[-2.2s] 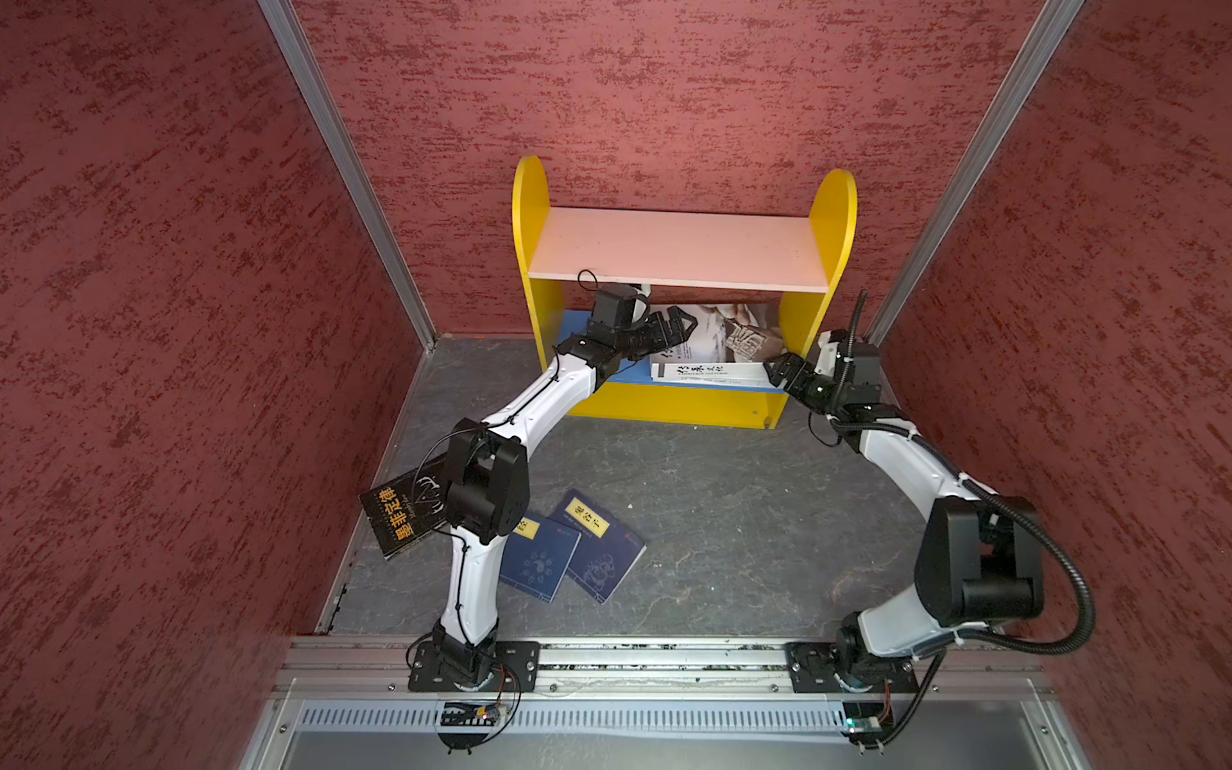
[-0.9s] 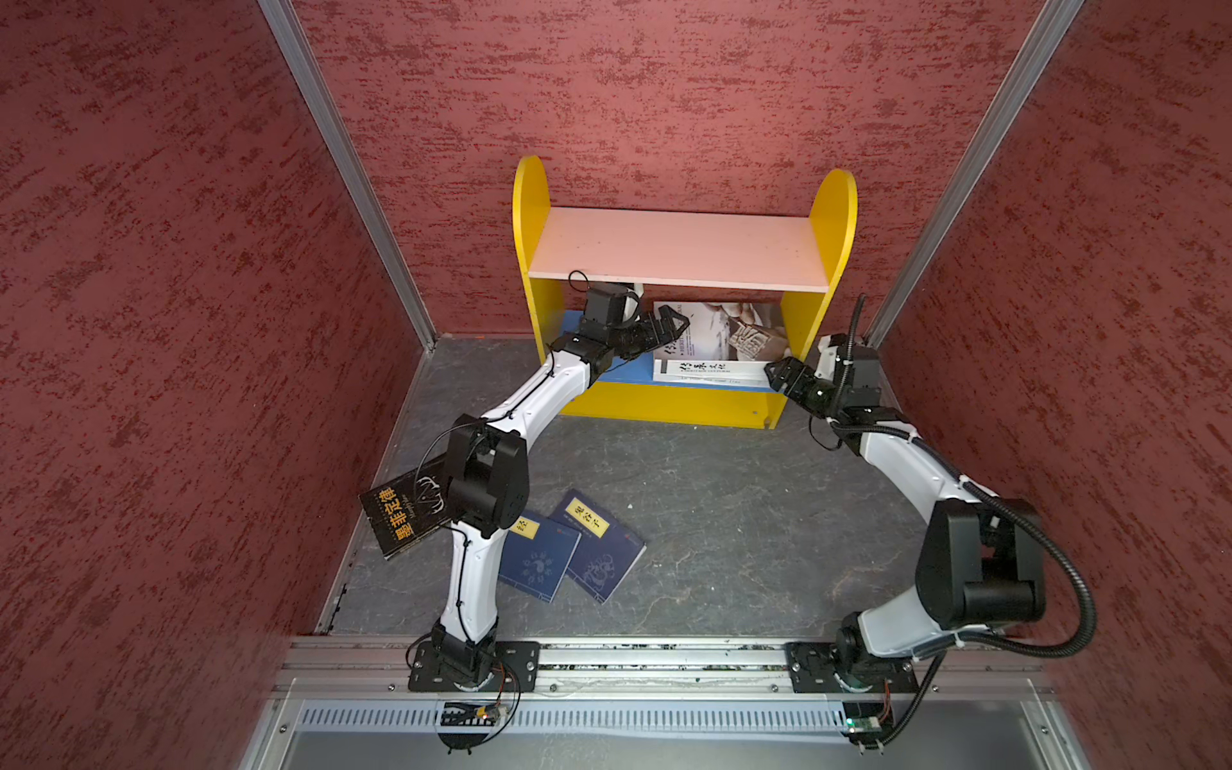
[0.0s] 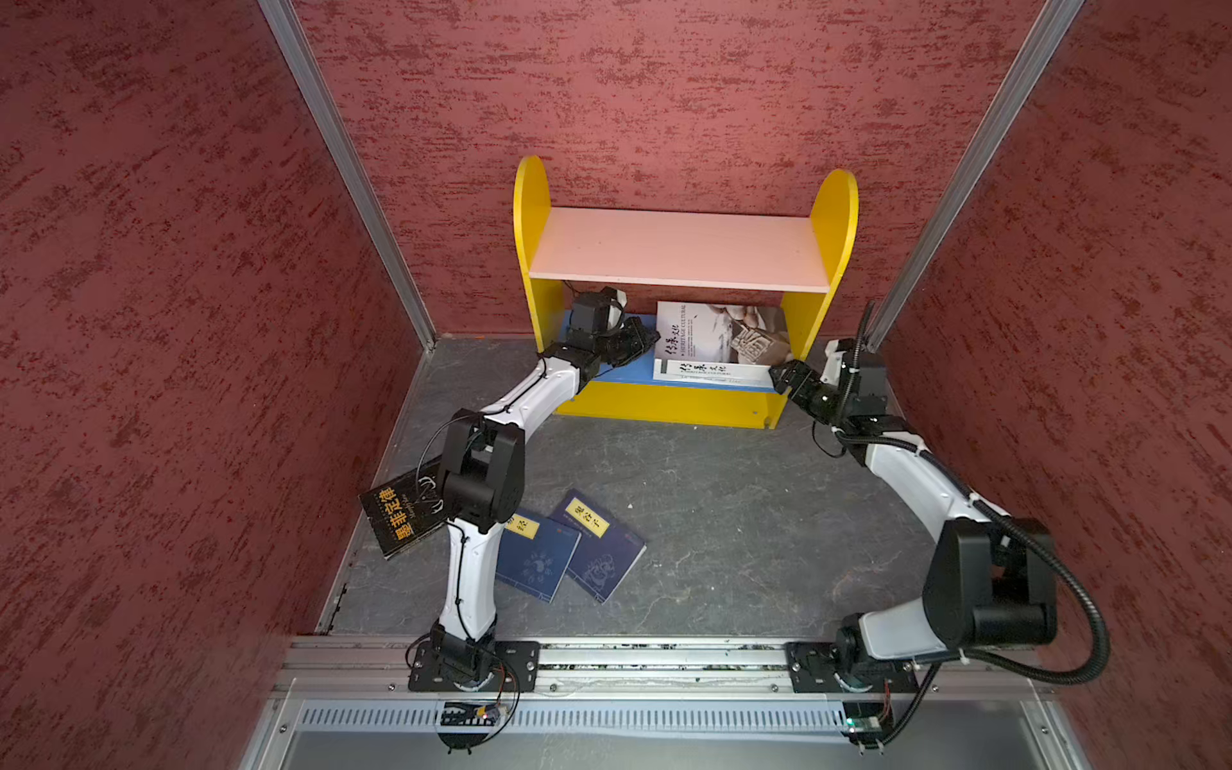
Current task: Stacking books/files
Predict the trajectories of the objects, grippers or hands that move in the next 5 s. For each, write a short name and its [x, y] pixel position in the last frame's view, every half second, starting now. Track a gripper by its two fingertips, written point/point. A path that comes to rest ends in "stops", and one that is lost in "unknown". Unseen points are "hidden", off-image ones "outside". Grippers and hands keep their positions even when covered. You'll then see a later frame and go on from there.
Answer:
robot's left gripper: [659, 337]/[661, 336] [659, 338]/[660, 336] [661, 324]/[663, 322] [659, 337]/[664, 331] [658, 340]/[671, 328] [646, 360]/[675, 342] [618, 420]/[654, 400] [517, 532]/[548, 489] [502, 586]/[524, 536] [515, 573]/[529, 527] [520, 566]/[531, 524]
robot's right gripper: [771, 368]/[800, 390] [775, 364]/[804, 387] [776, 367]/[805, 390] [776, 367]/[805, 390] [776, 367]/[805, 390] [781, 364]/[811, 388] [787, 388]/[816, 412] [700, 419]/[732, 434] [550, 446]/[583, 438] [527, 504]/[551, 493] [539, 509]/[551, 504]

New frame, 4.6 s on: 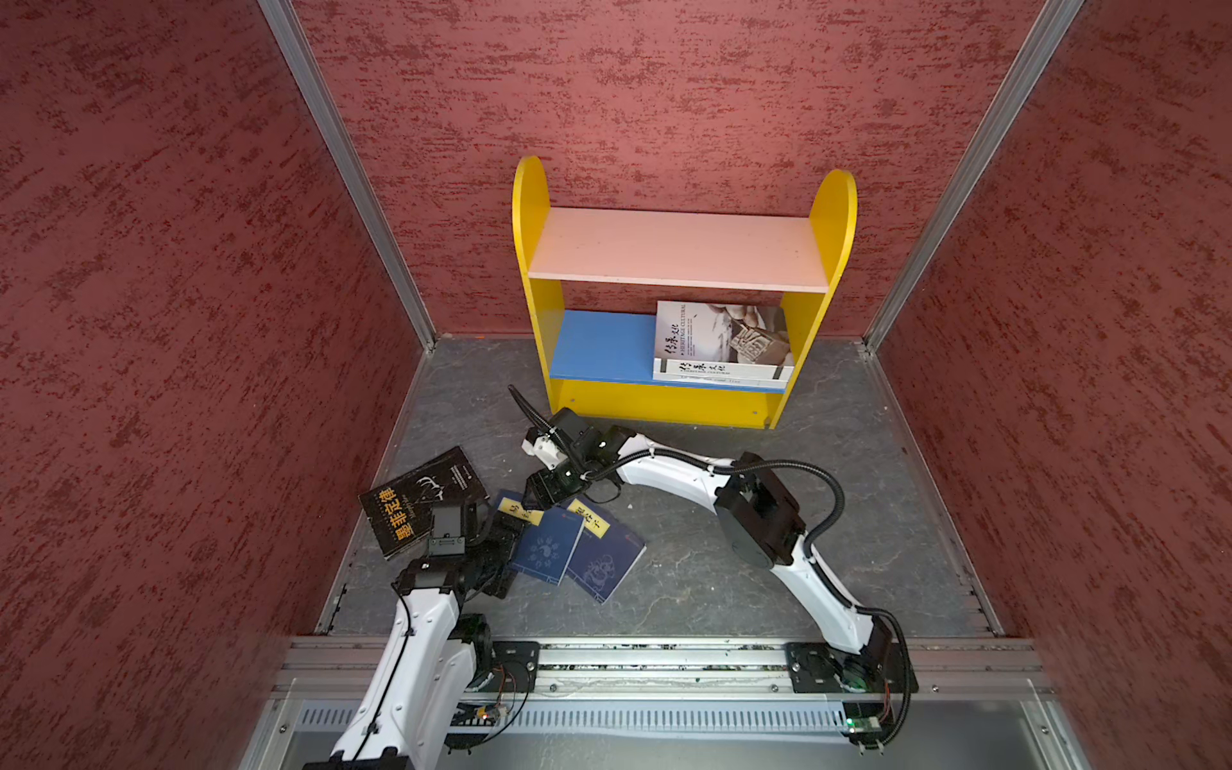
blue book with yellow label: [531, 537] [530, 530] [530, 507] [530, 461] [531, 415] [579, 335] [640, 263] [671, 233] [683, 228] [698, 233] [718, 245]
robot's left gripper: [516, 571]/[530, 526] [522, 561]/[533, 521] [528, 533]/[533, 512] [530, 523]/[531, 519] [522, 451]/[524, 447] [581, 356]/[583, 355] [641, 275]/[643, 272] [674, 253]/[675, 251] [684, 250]/[685, 247] [681, 253]/[684, 247] [626, 262]/[638, 233]
robot's right gripper: [526, 503]/[547, 494] [542, 507]/[552, 503] [542, 505]/[552, 502] [542, 494]/[561, 490] [577, 380]/[613, 379] [683, 333]/[714, 345] [741, 295]/[753, 305] [716, 287]/[716, 303] [708, 282]/[705, 290] [706, 279]/[705, 281] [745, 283]/[744, 286]

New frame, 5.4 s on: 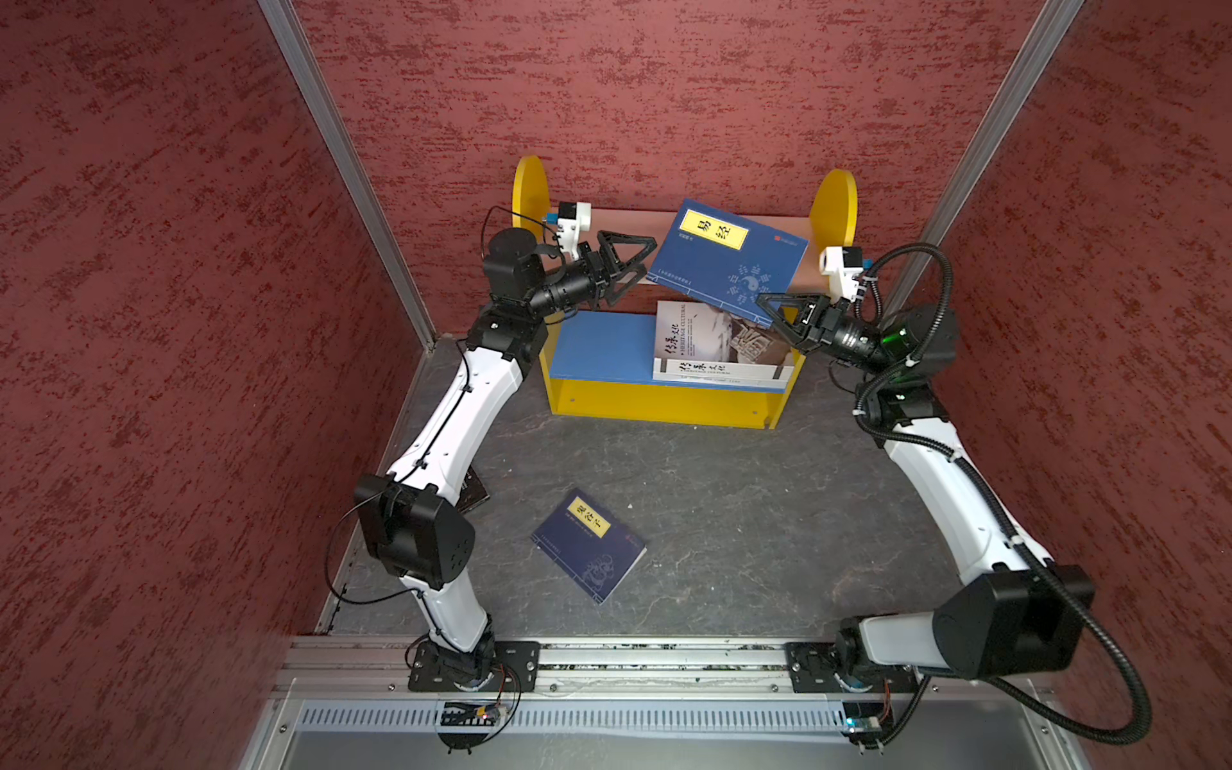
blue book with yellow label: [728, 262] [726, 269] [730, 243] [732, 244] [732, 252] [705, 258] stops
robot's left gripper: [645, 268]/[655, 244] [678, 270]/[680, 265] [687, 240]/[688, 237] [699, 248]/[701, 245] [695, 255]/[709, 233] [644, 255]/[684, 229] [646, 255]/[690, 234] [635, 271]/[682, 260] [638, 278]/[681, 289] [650, 264]/[693, 282] [645, 262]/[687, 280]
robot's right gripper: [760, 296]/[759, 299] [762, 297]/[759, 300] [795, 258]/[794, 276] [852, 239]/[886, 259] [829, 249]/[863, 266] [840, 249]/[875, 263] [833, 253]/[864, 266] [786, 268]/[810, 275] [743, 274]/[770, 270] [736, 278]/[761, 273] [730, 277]/[754, 271]

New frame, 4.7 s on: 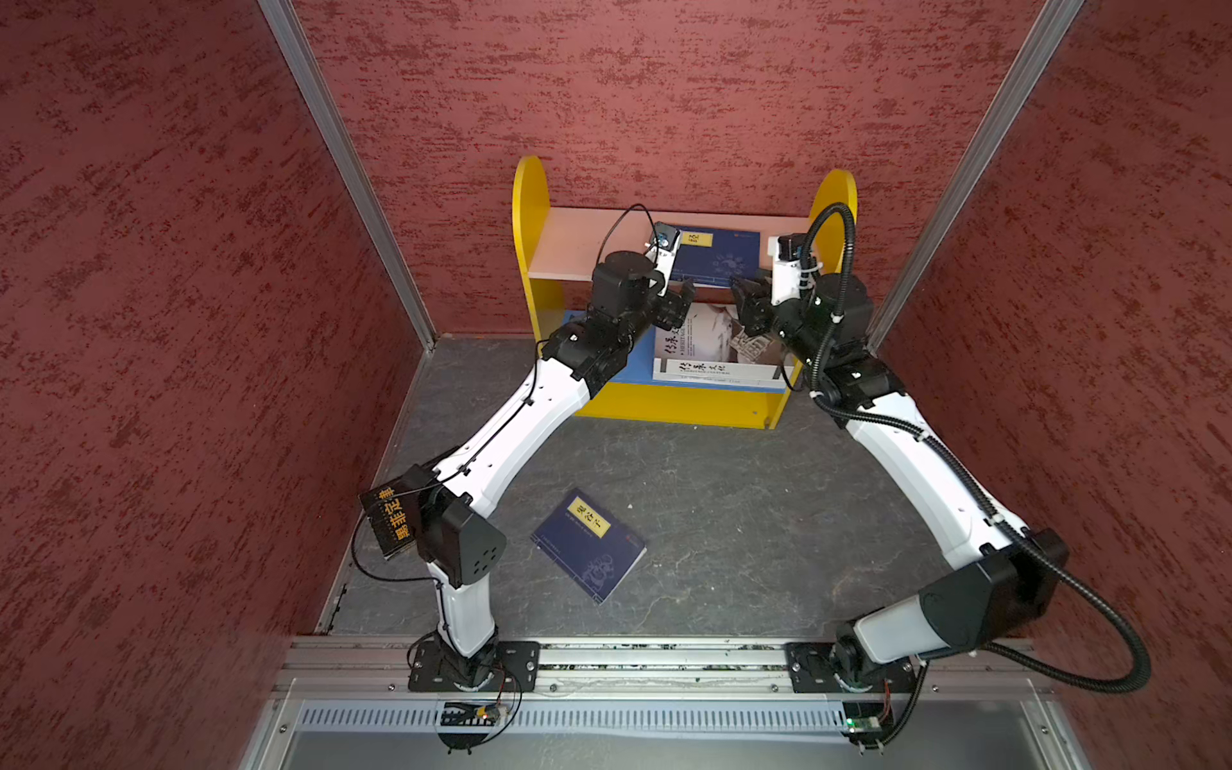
robot's left gripper: [647, 263]/[689, 281] [646, 263]/[687, 280] [625, 268]/[677, 284] [530, 344]/[571, 325] [535, 432]/[562, 395] [529, 432]/[554, 394] [518, 433]/[546, 395] [513, 428]/[541, 390] [512, 431]/[541, 392] [526, 472]/[550, 429] [538, 549]/[560, 501]
robot's right gripper: [732, 279]/[756, 273] [728, 274]/[751, 268] [729, 272]/[771, 264] [752, 306]/[799, 304] [742, 324]/[782, 327] [727, 269]/[761, 263] [731, 280]/[764, 271] [740, 278]/[768, 270] [736, 278]/[765, 269] [737, 319]/[780, 311] [683, 430]/[714, 430]

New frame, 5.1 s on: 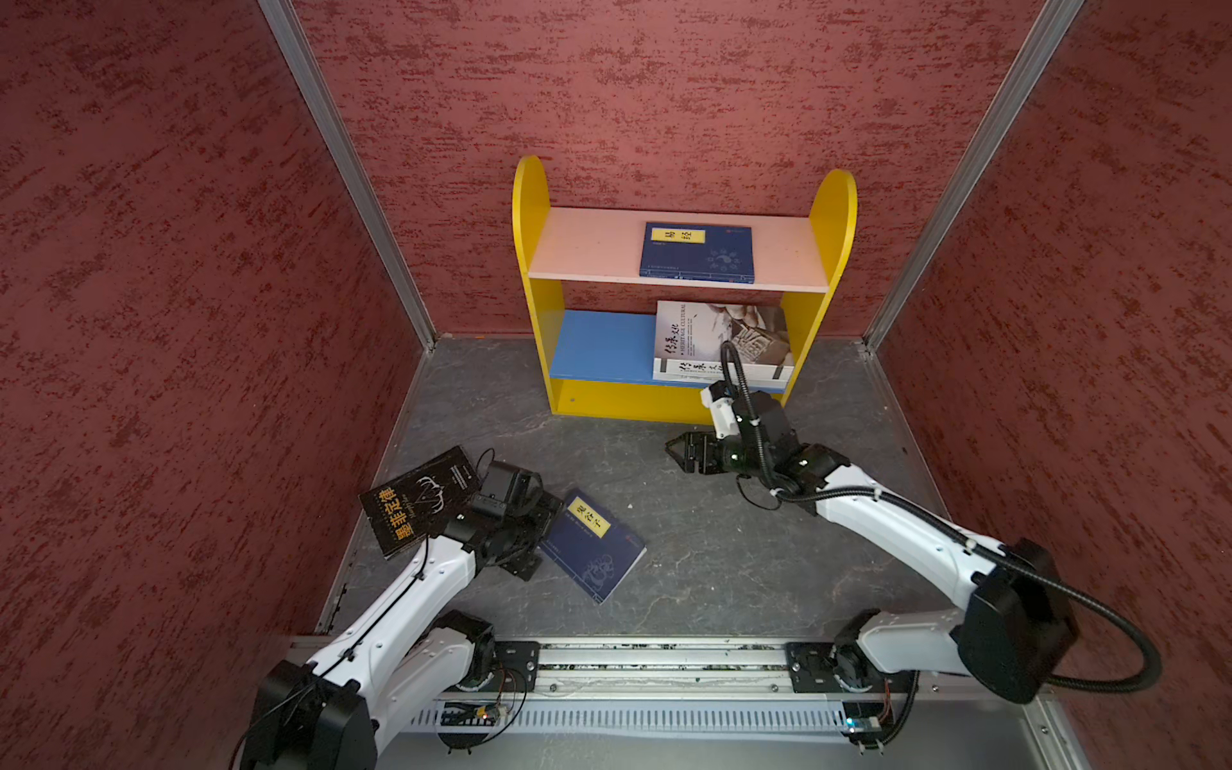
indigo book with yellow label: [589, 545] [593, 545] [597, 537] [601, 535] [599, 535] [600, 524] [601, 512] [597, 509] [593, 506] [605, 418] [616, 330]
robot's left gripper: [541, 559]/[564, 511] [559, 568]/[579, 524] [562, 549]/[583, 512] [575, 516]/[590, 488] [563, 551]/[584, 519] [577, 546]/[600, 517] [575, 498]/[589, 473] [572, 513]/[581, 497] [575, 493]/[578, 490] [583, 427]/[585, 425] [594, 334]/[595, 332]
robot's right gripper: [666, 447]/[698, 445] [615, 493]/[635, 486] [610, 506]/[622, 501] [601, 499]/[609, 495] [608, 502]/[613, 499] [611, 494]/[613, 493] [599, 494]/[601, 493] [598, 499]/[600, 497] [607, 480]/[620, 475] [620, 394]/[651, 384] [728, 328]/[771, 328]

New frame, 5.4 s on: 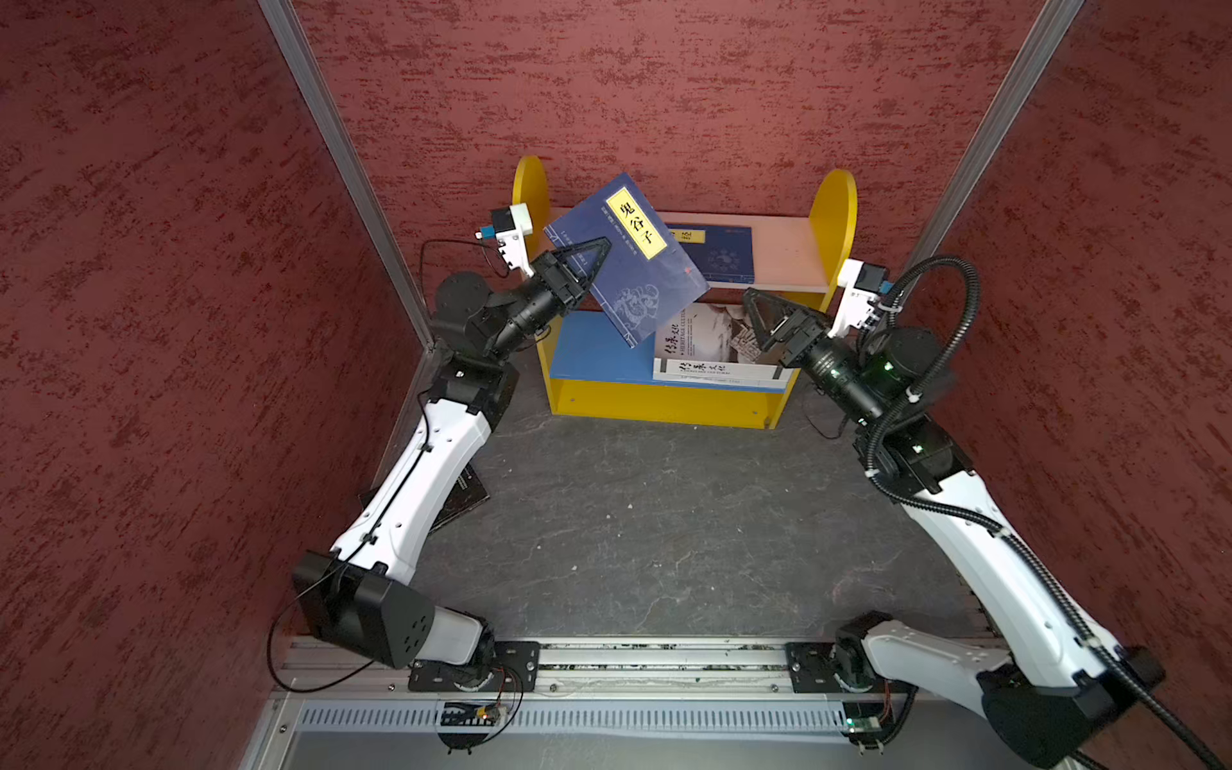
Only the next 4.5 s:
indigo book with yellow label: [626, 260] [646, 227] [663, 201] [670, 203] [689, 205] [708, 208] [720, 213] [712, 225] [706, 229] [710, 210]
robot's left gripper: [606, 244]/[607, 242] [615, 202]/[616, 200] [641, 197]/[642, 194] [649, 197]/[649, 194] [660, 207]/[661, 204] [644, 224]/[650, 207] [627, 253]/[635, 235] [649, 254]/[653, 244] [654, 250]/[654, 249] [671, 229]/[672, 226]
robot's right gripper: [747, 292]/[772, 301] [702, 287]/[707, 295] [693, 278]/[692, 282] [696, 272]/[695, 274] [699, 270]/[698, 271] [722, 263]/[722, 264] [746, 267]/[745, 268] [743, 276]/[741, 277] [747, 266]/[743, 270] [779, 228]/[787, 236]

